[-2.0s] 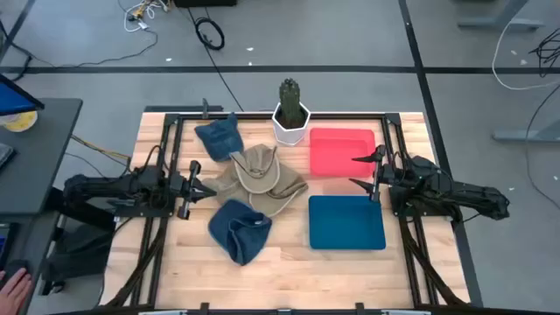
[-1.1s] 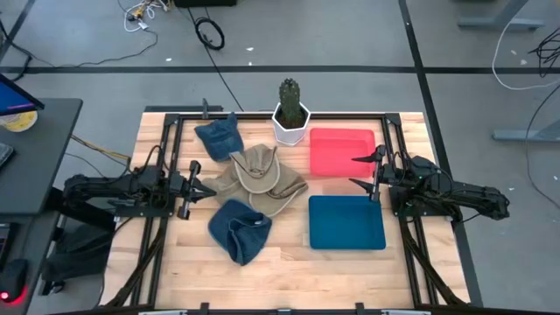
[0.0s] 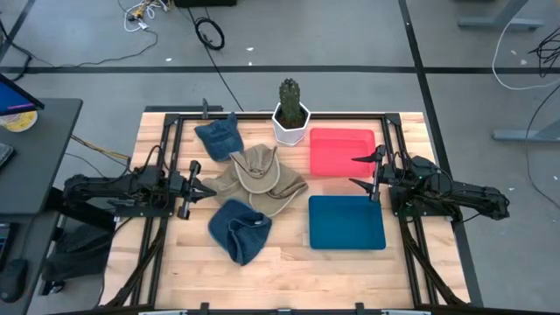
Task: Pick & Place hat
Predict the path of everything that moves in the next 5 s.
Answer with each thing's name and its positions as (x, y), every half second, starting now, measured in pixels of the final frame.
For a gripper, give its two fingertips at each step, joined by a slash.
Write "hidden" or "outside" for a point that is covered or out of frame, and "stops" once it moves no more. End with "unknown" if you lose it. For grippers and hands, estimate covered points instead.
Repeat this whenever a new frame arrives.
robot's left gripper: (216, 193)/(216, 194) (216, 193)/(216, 194) (216, 193)/(216, 194) (216, 193)/(216, 194) (216, 193)/(215, 194) (205, 177)/(204, 177) (201, 157)/(200, 157) (196, 141)/(196, 142) stops
robot's right gripper: (349, 179)/(351, 160) (349, 179)/(351, 160) (349, 179)/(351, 160) (349, 179)/(351, 160) (351, 177)/(351, 161) (367, 155)/(359, 150) (388, 137)/(379, 131) (395, 131)/(384, 126) (388, 139)/(378, 135) (387, 140)/(384, 138) (392, 138)/(385, 135)

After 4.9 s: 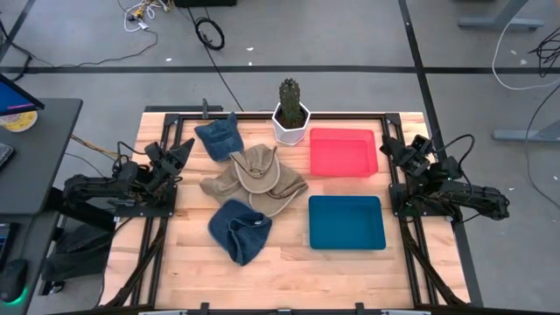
robot's left gripper: (195, 139)/(194, 139) (195, 139)/(194, 139) (187, 134)/(187, 134) (174, 117)/(174, 117) (186, 107)/(187, 108) (180, 89)/(191, 94) (192, 88)/(208, 94) (207, 104)/(220, 106) (214, 110)/(227, 113) (216, 116)/(229, 118) (219, 126)/(232, 129)
robot's right gripper: (388, 139)/(382, 135) (402, 135)/(392, 133) (394, 131)/(393, 131) (382, 121)/(382, 121) (379, 100)/(379, 99) (348, 112)/(349, 108) (331, 127)/(333, 118) (327, 136)/(330, 128) (319, 140)/(322, 133) stops

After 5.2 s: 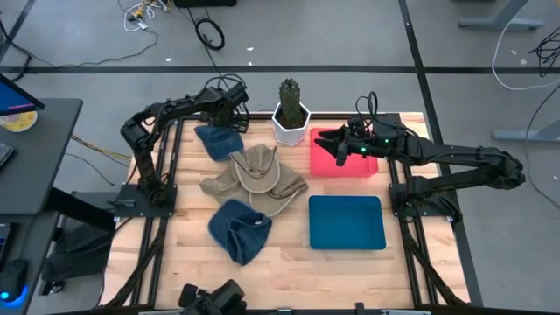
blue denim cap: (220, 137) (220, 137) (220, 137) (223, 126) (225, 114) (242, 138) (253, 151) (261, 159) (283, 147) (287, 157) (287, 163)
robot's left gripper: (221, 126)/(233, 129) (227, 127)/(229, 127) (229, 126)/(229, 126) (227, 111)/(227, 111) (219, 107)/(219, 107) (233, 131)/(233, 131) (243, 141)/(243, 141) (255, 158)/(255, 158) (279, 148)/(279, 148) (283, 155)/(283, 155) (284, 160)/(284, 160)
robot's right gripper: (315, 140)/(318, 134) (315, 140)/(318, 134) (315, 140)/(318, 134) (315, 140)/(318, 134) (315, 140)/(318, 134) (325, 142)/(326, 135) (350, 151)/(348, 149) (356, 161)/(355, 160) (349, 162)/(347, 160) (331, 156)/(330, 156) (314, 138)/(310, 149)

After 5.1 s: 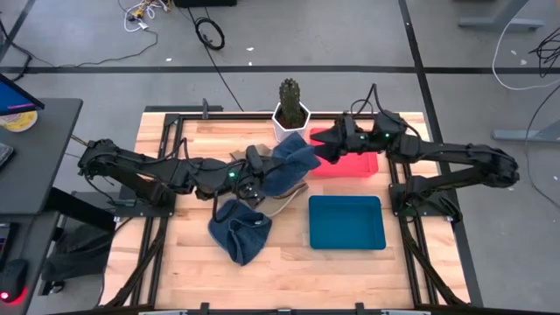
blue denim cap: (287, 164) (287, 166) (287, 168) (287, 168) (310, 155) (329, 148) (333, 149) (345, 137) (345, 142) (345, 144) (345, 147)
robot's left gripper: (284, 160)/(284, 160) (283, 162)/(283, 162) (284, 165)/(284, 165) (283, 165)/(283, 165) (272, 152)/(274, 160) (251, 131)/(259, 143) (248, 126)/(260, 136) (251, 127)/(262, 136) (253, 128)/(265, 137) (261, 128)/(272, 137) (262, 128)/(272, 137)
robot's right gripper: (311, 137)/(307, 149) (301, 139)/(297, 150) (300, 146)/(298, 152) (300, 151)/(300, 151) (311, 138)/(311, 138) (336, 131)/(336, 131) (345, 125)/(345, 125) (344, 118)/(344, 118) (350, 121)/(350, 121) stops

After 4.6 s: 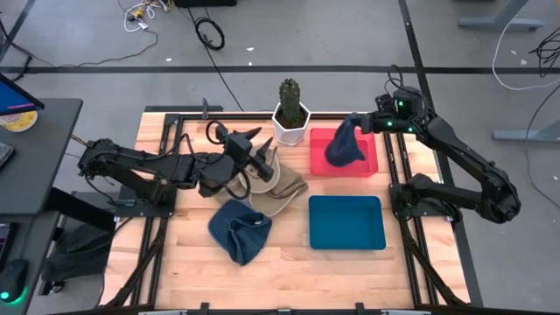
robot's left gripper: (262, 128)/(272, 137) (262, 127)/(272, 136) (262, 127)/(272, 136) (261, 125)/(272, 134) (261, 125)/(272, 134) (261, 125)/(272, 134) (260, 122)/(271, 130) (260, 122)/(271, 131) (259, 135)/(269, 144) (223, 175)/(232, 182) (207, 202)/(216, 207)
robot's right gripper: (351, 121)/(351, 121) (348, 125)/(348, 125) (353, 136)/(353, 136) (359, 137)/(359, 137) (358, 133)/(358, 133) (357, 147)/(357, 147) (360, 143)/(360, 143) (362, 149)/(368, 148) (363, 145)/(374, 142) (362, 147)/(371, 144) (350, 162)/(356, 159)

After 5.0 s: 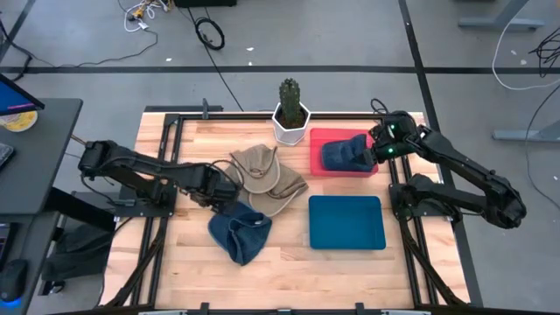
blue denim cap: (239, 231) (239, 232) (240, 233) (249, 230) (260, 227) (275, 200) (282, 165) (291, 158) (298, 163) (305, 168) (311, 173)
robot's left gripper: (207, 202)/(216, 207) (206, 219)/(216, 222) (210, 228)/(219, 231) (219, 227)/(220, 227) (234, 212)/(234, 212) (243, 182)/(243, 182) (234, 147)/(234, 147) (246, 146)/(246, 146) (249, 144)/(249, 144) (261, 153)/(261, 153) (264, 165)/(264, 165)
robot's right gripper: (350, 162)/(356, 159) (349, 177)/(352, 172) (341, 174)/(342, 172) (334, 158)/(336, 159) (334, 153)/(333, 156) (336, 153)/(333, 156) (337, 158)/(334, 166) (334, 145)/(325, 156) (332, 145)/(321, 159) (326, 149)/(314, 166) (337, 138)/(322, 153)

